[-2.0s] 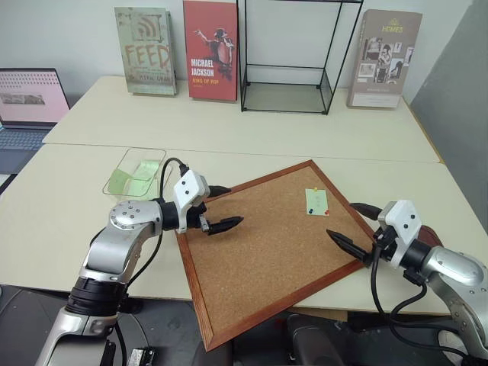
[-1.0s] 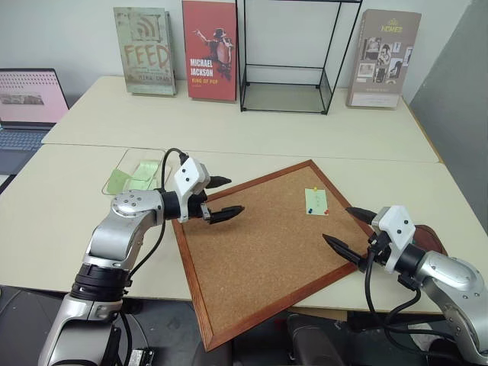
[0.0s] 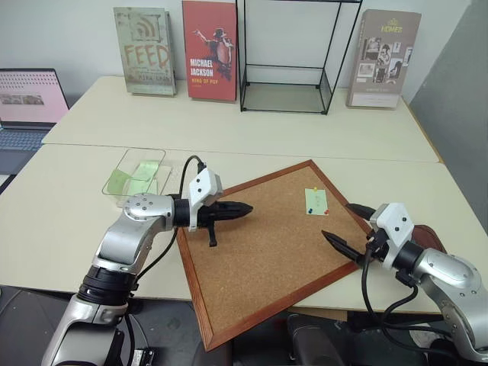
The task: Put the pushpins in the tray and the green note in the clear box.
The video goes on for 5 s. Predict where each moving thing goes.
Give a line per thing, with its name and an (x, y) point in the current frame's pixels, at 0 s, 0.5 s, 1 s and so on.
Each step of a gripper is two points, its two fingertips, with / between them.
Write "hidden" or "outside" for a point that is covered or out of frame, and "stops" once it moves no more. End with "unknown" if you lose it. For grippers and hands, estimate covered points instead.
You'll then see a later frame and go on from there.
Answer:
yellow pushpin: (316, 189) (316, 189) (316, 189) hidden hidden (316, 175) hidden hidden hidden (433, 239) (422, 243)
left gripper: (252, 207)/(253, 209) (273, 214)/(273, 217) (275, 218)/(275, 220) (274, 219)/(274, 221) (274, 219)/(274, 221) (274, 219)/(274, 221) (276, 220)/(276, 223) (276, 223)/(276, 225) (276, 225)/(276, 227) stops
right gripper: (321, 230)/(345, 205) (316, 210)/(343, 188) (310, 190)/(336, 175) (310, 189)/(324, 182) (312, 185)/(321, 180) (313, 178)/(319, 175) (348, 195)/(353, 192) (402, 224)/(405, 220) (422, 237)/(426, 232) (427, 245)/(434, 239) (417, 246)/(440, 233)

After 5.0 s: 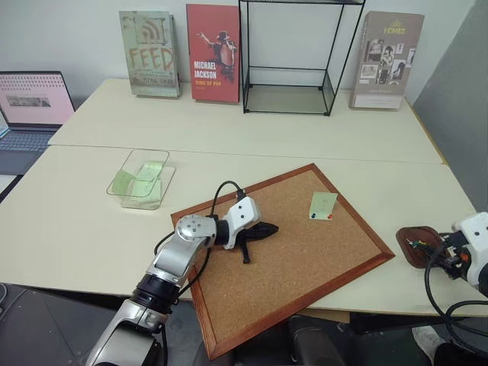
red pushpin: (330, 217) (332, 217) (332, 217) (333, 216) (348, 210) (369, 205) hidden (432, 259) (433, 260) stops
right gripper: (417, 246)/(440, 233) (335, 216)/(354, 206) (326, 216)/(341, 208) (331, 216)/(336, 213) (346, 210)/(350, 207) (389, 222)/(392, 219) (430, 255)/(435, 251) (428, 255)/(443, 246) (408, 222)/(429, 215) (365, 221)/(380, 214) (322, 220)/(332, 212)

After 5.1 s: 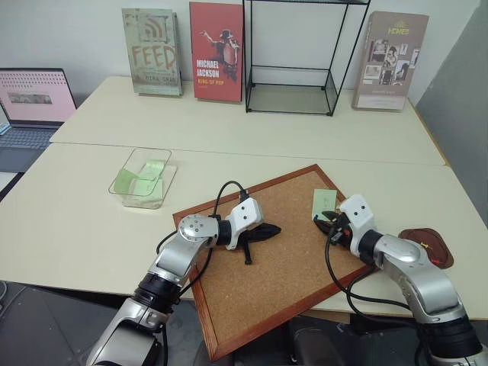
blue pushpin: (316, 217) (316, 213) (315, 195) (312, 192) (302, 201) (300, 202) (298, 201) (319, 200) (356, 199) hidden hidden
green paper note: (324, 205) (327, 204) (329, 185) (327, 183) (314, 190) (312, 190) (310, 187) (306, 186) (299, 183) (300, 192) (305, 198)
left gripper: (281, 229)/(281, 231) (281, 228)/(281, 231) (283, 221)/(284, 224) (288, 193)/(294, 203) (294, 168)/(307, 186) (305, 172)/(316, 188) (312, 179)/(317, 186) (311, 181)/(312, 183) (305, 178)/(305, 180) (308, 187)/(309, 189) (312, 192)/(314, 194)
right gripper: (313, 220)/(323, 212) (314, 213)/(317, 210) (313, 196)/(316, 192) (310, 193)/(313, 189) (301, 202)/(302, 199) (298, 203)/(300, 200) (297, 202)/(298, 199) (318, 201)/(319, 197) (354, 200)/(356, 196) (415, 233)/(418, 230) (430, 255)/(437, 249)

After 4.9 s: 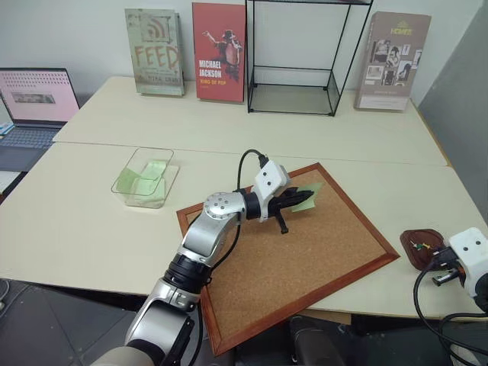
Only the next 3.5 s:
green paper note: (305, 197) (304, 198) (303, 185) (180, 143) (130, 169) (135, 181) (138, 183) hidden
left gripper: (313, 191)/(314, 194) (312, 192)/(313, 194) (309, 179)/(310, 181) (183, 130)/(186, 132) (129, 150)/(132, 152) (130, 155)/(145, 156) (150, 140)/(176, 147) (189, 126)/(212, 139)
right gripper: (433, 255)/(436, 252) (418, 255)/(440, 237) (396, 229)/(427, 204) (286, 207)/(301, 174) (262, 208)/(273, 175) (258, 211)/(269, 176) (271, 205)/(285, 170) (291, 196)/(311, 163)

